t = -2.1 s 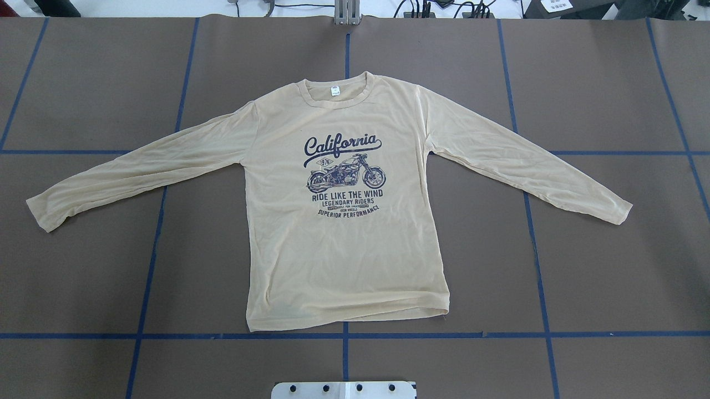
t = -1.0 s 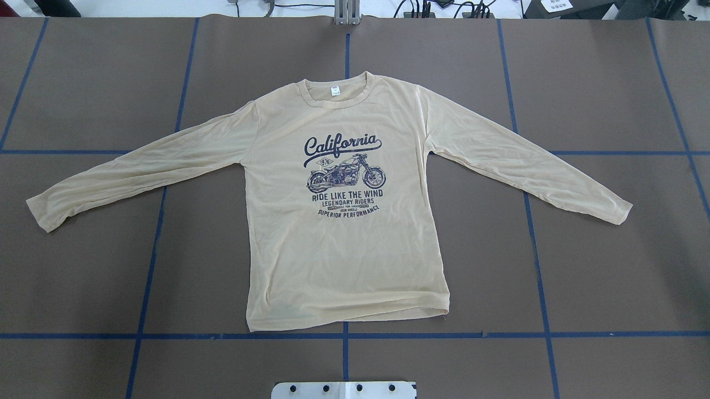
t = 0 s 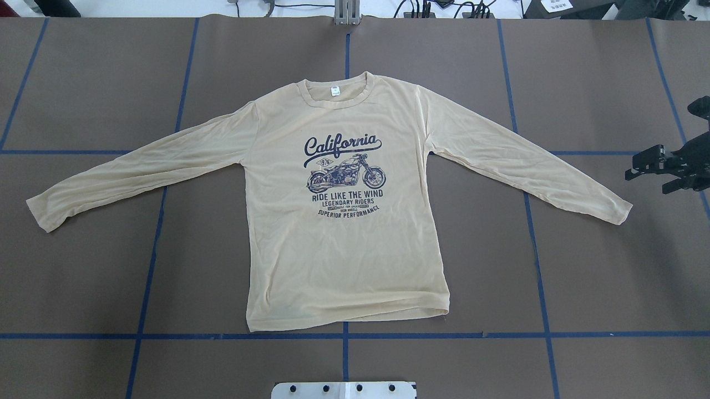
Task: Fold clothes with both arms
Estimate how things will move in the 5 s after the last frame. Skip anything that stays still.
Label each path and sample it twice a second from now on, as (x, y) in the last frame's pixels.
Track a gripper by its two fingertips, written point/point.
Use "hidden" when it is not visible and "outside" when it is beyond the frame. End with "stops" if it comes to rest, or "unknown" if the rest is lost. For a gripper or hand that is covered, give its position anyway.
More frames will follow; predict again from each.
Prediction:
cream long-sleeve shirt: (338, 196) (338, 196) (338, 196) (338, 196) (338, 196) (338, 196) (338, 196) (336, 196) (333, 195) (329, 195) (324, 195)
robot's right gripper: (628, 177)/(664, 189) (617, 188)/(651, 200) (615, 196)/(647, 207) (614, 198)/(643, 208) (615, 200)/(637, 208) (621, 203)/(623, 204) (624, 204)/(624, 204) (626, 201)/(627, 201) (562, 158)/(562, 158) (472, 125)/(472, 125) (417, 99)/(417, 99)

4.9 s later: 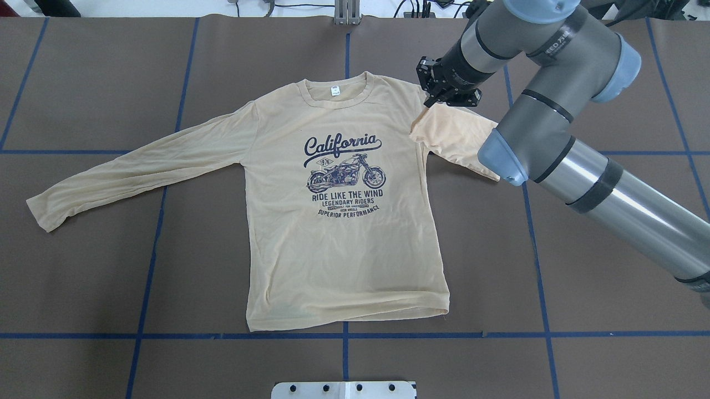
robot's left gripper: outside outside outside outside outside outside outside outside outside outside/(20, 185) (10, 194)/(28, 197)
robot's right gripper: (428, 104)/(428, 104) (385, 81)/(386, 82) (322, 74)/(322, 74) (275, 92)/(275, 92) (254, 106)/(254, 106) (240, 108)/(241, 109) (219, 103)/(246, 114) (268, 116)/(310, 136) (387, 135)/(425, 156) (473, 143)/(512, 162) (508, 143)/(547, 163)

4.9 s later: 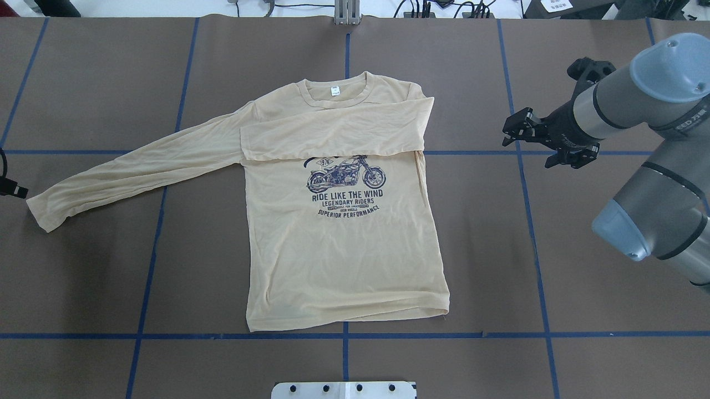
cream long-sleeve shirt: (315, 197) (315, 197) (315, 197) (315, 197) (316, 197) (321, 197) (331, 198) (339, 199) stops
robot's left gripper: (7, 192)/(25, 195) (20, 196)/(36, 198) (23, 198)/(37, 200) (30, 200)/(30, 200) (47, 195)/(47, 195) (121, 146)/(121, 146) (237, 119)/(237, 119) (326, 105)/(326, 105) (384, 84)/(384, 84) (409, 91)/(409, 91) (412, 95)/(412, 95)
robot's right gripper: (505, 143)/(544, 163) (508, 144)/(548, 163) (507, 143)/(546, 163) (506, 142)/(545, 162) (514, 137)/(553, 158) (563, 133)/(603, 151) (606, 132)/(648, 147) (623, 129)/(666, 143) (632, 126)/(674, 139) stops

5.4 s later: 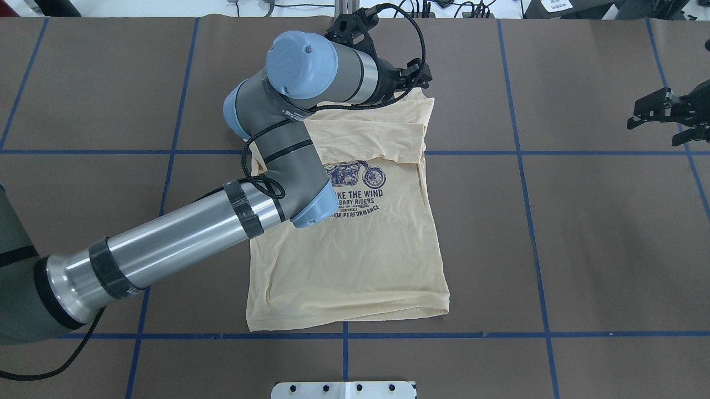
robot's left gripper: (395, 97)/(423, 84) (350, 124)/(383, 109) (285, 158)/(317, 145) (246, 180)/(276, 168) (222, 176)/(252, 163) (218, 175)/(249, 162) (217, 176)/(248, 163) (216, 177)/(247, 164) (216, 178)/(247, 165) (217, 178)/(248, 165) (224, 186)/(254, 169)
robot's right gripper: (628, 126)/(670, 141) (581, 142)/(620, 166) (507, 193)/(543, 223) (457, 266)/(490, 298) (436, 275)/(463, 309) (429, 285)/(453, 316) (433, 283)/(456, 311) (432, 283)/(453, 310) (433, 288)/(446, 303) (446, 293)/(446, 293) (460, 315)/(460, 315)

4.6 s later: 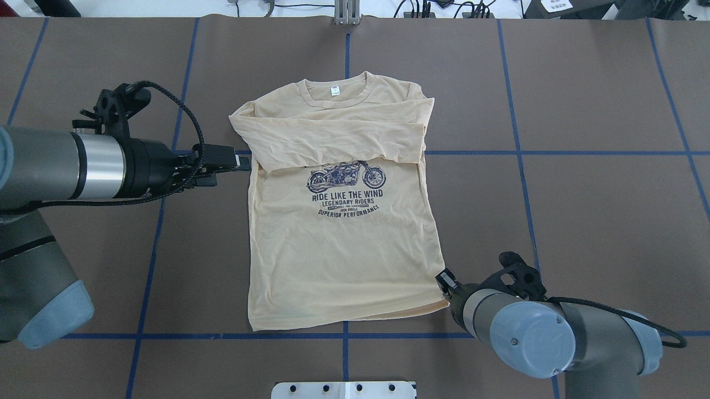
cream long-sleeve shirt: (343, 202) (349, 212) (352, 220) (354, 224) (354, 224) (354, 224) (354, 224) (354, 224) (354, 226) (352, 235) (352, 246)
robot's left gripper: (218, 178)/(249, 164) (226, 194)/(257, 175) (237, 271)/(273, 250) (230, 337)/(265, 320) (240, 350)/(270, 335) (257, 346)/(279, 336) (262, 344)/(275, 338) (267, 338)/(267, 338) (249, 349)/(250, 349) (249, 361)/(249, 361) (247, 363)/(248, 362)
robot's right gripper: (449, 294)/(449, 294) (461, 321)/(461, 321) (463, 342)/(463, 343) (464, 344)/(464, 344) (463, 344)/(463, 344) (464, 343)/(464, 343) (464, 343)/(465, 343) (466, 340)/(466, 341) (471, 337)/(471, 337) (471, 348)/(472, 349) (474, 363)/(475, 364)

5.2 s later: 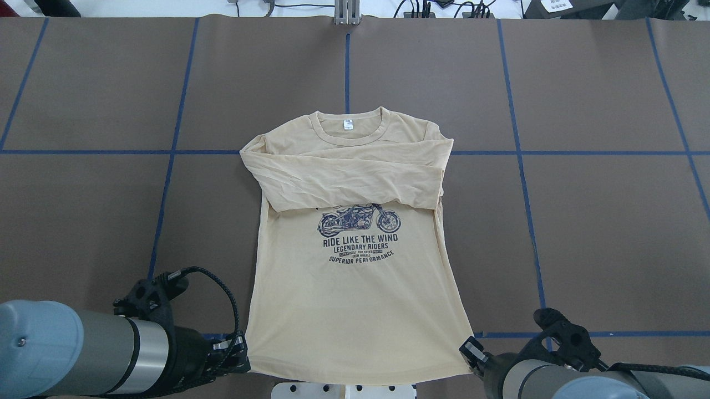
cream long-sleeve shirt: (353, 250) (354, 242) (354, 204) (352, 192) (348, 183) (347, 177) stops
robot's left gripper: (247, 365)/(248, 364) (248, 320)/(248, 320) (254, 227)/(254, 227) (250, 177)/(250, 177) (242, 144)/(242, 144) (250, 133)/(251, 133) (255, 119)/(256, 119) (254, 111)/(254, 110) (251, 112)/(254, 109) (248, 107)/(259, 98) (244, 103)/(256, 94)
robot's right gripper: (479, 367)/(479, 368) (482, 319)/(482, 319) (463, 226)/(463, 226) (461, 159)/(462, 160) (444, 113)/(444, 114) (440, 112)/(440, 112) (436, 111)/(437, 111) (434, 110)/(435, 110) (422, 97)/(439, 113) (425, 99)/(445, 119) (430, 156)/(452, 181)

